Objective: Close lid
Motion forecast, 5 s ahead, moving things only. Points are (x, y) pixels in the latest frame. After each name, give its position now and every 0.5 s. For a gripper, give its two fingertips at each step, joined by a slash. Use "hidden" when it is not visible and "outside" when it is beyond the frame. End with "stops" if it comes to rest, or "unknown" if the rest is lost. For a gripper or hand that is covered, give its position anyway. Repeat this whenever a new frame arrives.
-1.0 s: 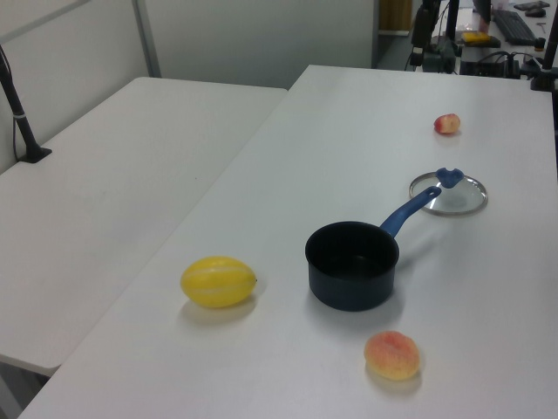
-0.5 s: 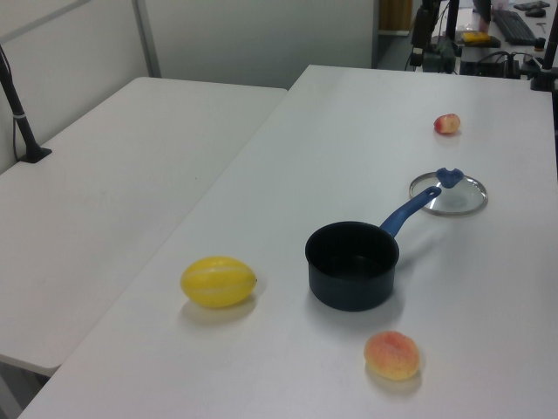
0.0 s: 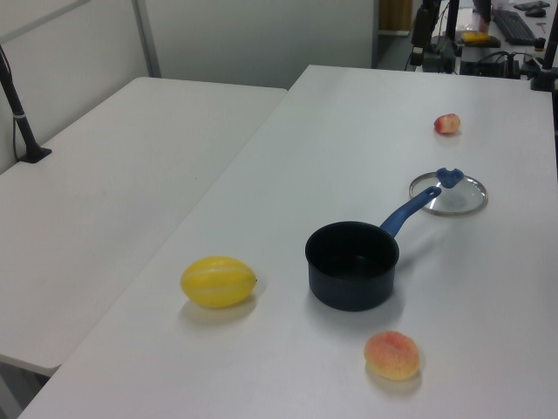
glass lid with blue knob: (448, 192) (448, 192) (448, 192) (448, 192) (448, 192) (448, 192) (448, 193) (439, 177) (425, 130) (407, 129) (391, 174)
gripper: (421, 52)/(414, 66) (429, 51)/(422, 65) (446, 87)/(440, 103) (448, 129)/(440, 147) (447, 155)/(440, 177) (451, 166)/(449, 190) (451, 175)/(451, 190) (444, 159)/(442, 174) (433, 112)/(428, 125) (415, 103)/(410, 114) (403, 153)/(392, 167)

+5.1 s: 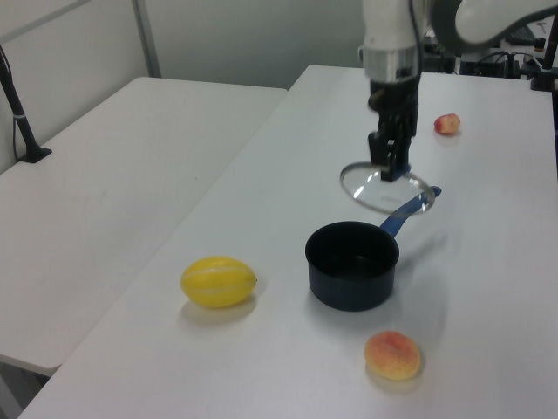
glass lid with blue knob: (388, 187) (356, 238) (348, 248) (351, 245) (361, 244) (360, 239) (359, 242) (357, 249) stops
gripper: (400, 166)/(387, 181) (373, 217)/(355, 231) (362, 229)/(344, 243) (366, 224)/(348, 239) (375, 223)/(358, 240) (374, 222)/(356, 238) (372, 221)/(353, 237) (369, 229)/(351, 246) (374, 222)/(345, 249) (383, 163)/(351, 184) (437, 88)/(413, 109)

